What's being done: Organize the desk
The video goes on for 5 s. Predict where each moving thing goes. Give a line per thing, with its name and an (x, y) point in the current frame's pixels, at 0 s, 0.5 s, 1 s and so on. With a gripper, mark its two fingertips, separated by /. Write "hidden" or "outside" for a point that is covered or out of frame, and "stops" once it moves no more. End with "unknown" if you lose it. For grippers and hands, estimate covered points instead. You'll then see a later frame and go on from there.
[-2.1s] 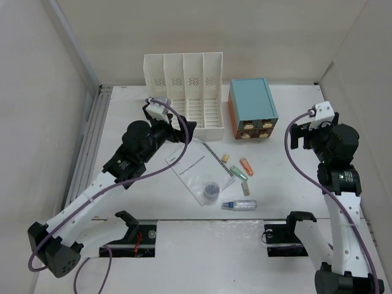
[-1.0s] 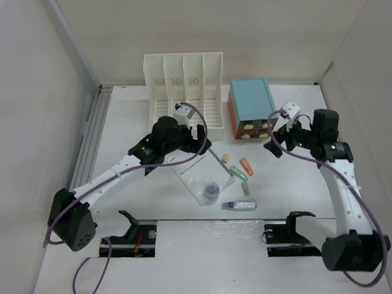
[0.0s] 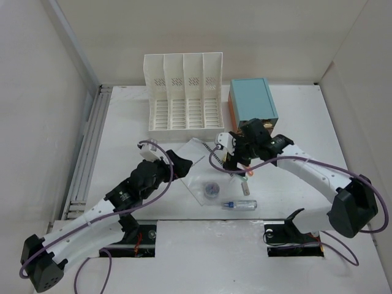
white paper booklet: (200, 171) (200, 171) (200, 171) (200, 171) (200, 171) (200, 171) (200, 171) (200, 171) (200, 171) (201, 166) (203, 161)
clear paper clip jar: (211, 190) (211, 190) (211, 190) hidden hidden hidden (241, 159) stops
orange highlighter: (246, 167) (246, 167) (246, 167) (246, 167) (246, 167) (246, 167) (266, 166) stops
robot's left gripper: (174, 165)/(191, 161) (175, 164)/(191, 161) (174, 166)/(189, 162) (172, 168)/(187, 164) (172, 171)/(187, 166) (173, 178)/(188, 171) (173, 183)/(188, 175) (175, 181)/(189, 172) (175, 181)/(190, 172) (176, 185)/(190, 176) (173, 184)/(187, 175)
robot's right gripper: (229, 171)/(232, 151) (228, 187)/(222, 166) (220, 198)/(210, 179) (212, 194)/(206, 182) (232, 161)/(234, 147) (240, 163)/(245, 148) (233, 155)/(239, 139) (212, 156)/(218, 144) (205, 162)/(211, 151) (207, 161)/(207, 161) (212, 147)/(212, 147)

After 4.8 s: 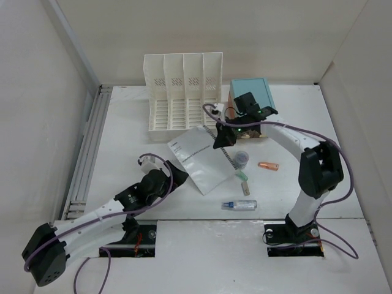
white paper booklet: (203, 159) (203, 164) (197, 160) (192, 136) (191, 99) (193, 82) (200, 83) (195, 87) (192, 89) (196, 88) (196, 88)
robot's left gripper: (173, 183)/(187, 174) (178, 175)/(191, 169) (192, 170)/(193, 170) (183, 135)/(185, 135) (195, 101)/(197, 101) (187, 96)/(188, 96) (200, 95)/(201, 95) (197, 99)/(199, 98) (190, 103)/(192, 103) (202, 98)/(203, 98) (194, 93)/(196, 93)
robot's right gripper: (213, 147)/(213, 147) (212, 155)/(212, 155) (216, 162)/(214, 151) (236, 128)/(245, 108) (247, 129)/(259, 110) stops

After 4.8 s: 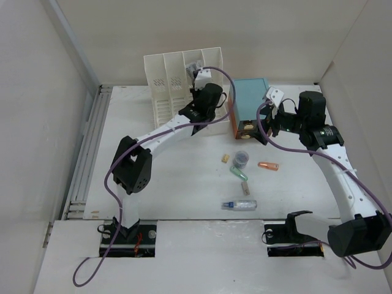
robot's left gripper: (201, 95)/(202, 95) (190, 92)/(191, 92) (188, 93)/(189, 93) (190, 96)/(192, 95) (193, 94)/(194, 94) (192, 95)/(193, 95) (194, 95)/(195, 94) (196, 92)/(198, 92) (197, 89)/(199, 89) (197, 90)/(198, 90) (199, 93)/(200, 93)
robot's right gripper: (247, 131)/(258, 112) (247, 133)/(257, 113) (246, 135)/(256, 115) (246, 136)/(255, 117) (245, 138)/(254, 119) (245, 139)/(253, 120) (245, 140)/(253, 122) (245, 141)/(252, 123) (245, 142)/(252, 124) (246, 146)/(251, 128) (246, 148)/(250, 130)

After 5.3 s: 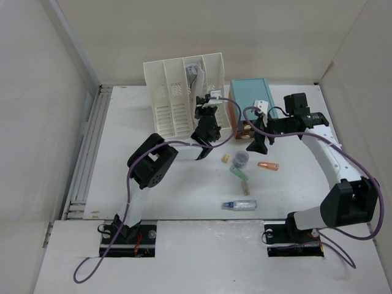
white paper booklet: (197, 96) (198, 95) (198, 94) (197, 98) (201, 101) (201, 102) (202, 102) (203, 103) (202, 107) (196, 113) (190, 111)
white file rack: (188, 100) (188, 100) (188, 100) (188, 103) (189, 108) (189, 108) (189, 109) (189, 109) (188, 112) (186, 119) (183, 119)
small yellow eraser: (225, 158) (225, 158) (225, 158) (225, 158) (225, 158) (225, 158) (225, 158) (225, 158) (225, 161) (226, 166) (226, 167)
robot's left gripper: (198, 97)/(199, 97) (193, 100)/(203, 97) (197, 84)/(199, 83) (198, 89)/(199, 89) (202, 94)/(203, 94) (200, 94)/(202, 94) (204, 95)/(205, 95) (206, 95)/(208, 96) (207, 99)/(208, 99) (194, 104)/(195, 104) (176, 103)/(177, 103)

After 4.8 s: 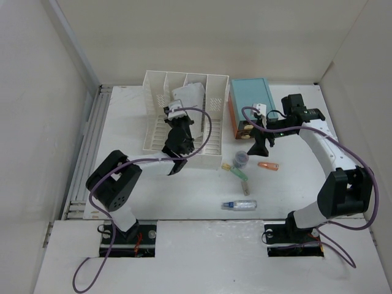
white paper booklet: (190, 111) (190, 111) (191, 115) (190, 116) (190, 118) (189, 119) (190, 119) (190, 119) (191, 119) (192, 118) (193, 117)
robot's left gripper: (177, 103)/(178, 103) (181, 104)/(182, 104) (178, 108)/(193, 106) (174, 86)/(182, 84) (173, 73)/(189, 72) (168, 62)/(186, 61) (174, 91)/(187, 91) (182, 99)/(189, 99) (186, 104)/(187, 105) (176, 97)/(178, 97) (187, 109)/(189, 109)

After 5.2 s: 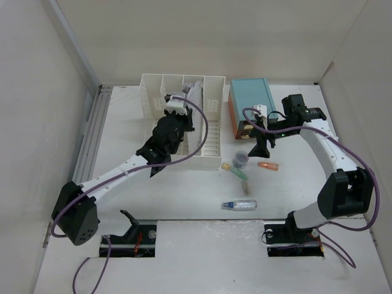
white paper booklet: (194, 116) (193, 122) (193, 126) (193, 126) (192, 126) (192, 126) (193, 124) (195, 120) stops
robot's left gripper: (190, 108)/(191, 108) (192, 117)/(194, 117) (179, 119)/(200, 119) (181, 124)/(183, 124) (208, 165)/(209, 165) (209, 172)/(210, 172) (212, 165)/(213, 165) (216, 157)/(218, 157) (219, 167)/(231, 172) (172, 154)/(193, 153) (172, 169)/(194, 169)
robot's right gripper: (248, 154)/(249, 136) (248, 155)/(249, 137) (248, 156)/(249, 138) (248, 155)/(249, 137) (249, 154)/(250, 136) (251, 153)/(252, 135) (251, 153)/(252, 135) (251, 153)/(252, 135) (251, 153)/(253, 135) (280, 115)/(286, 111) (269, 122)/(279, 119)

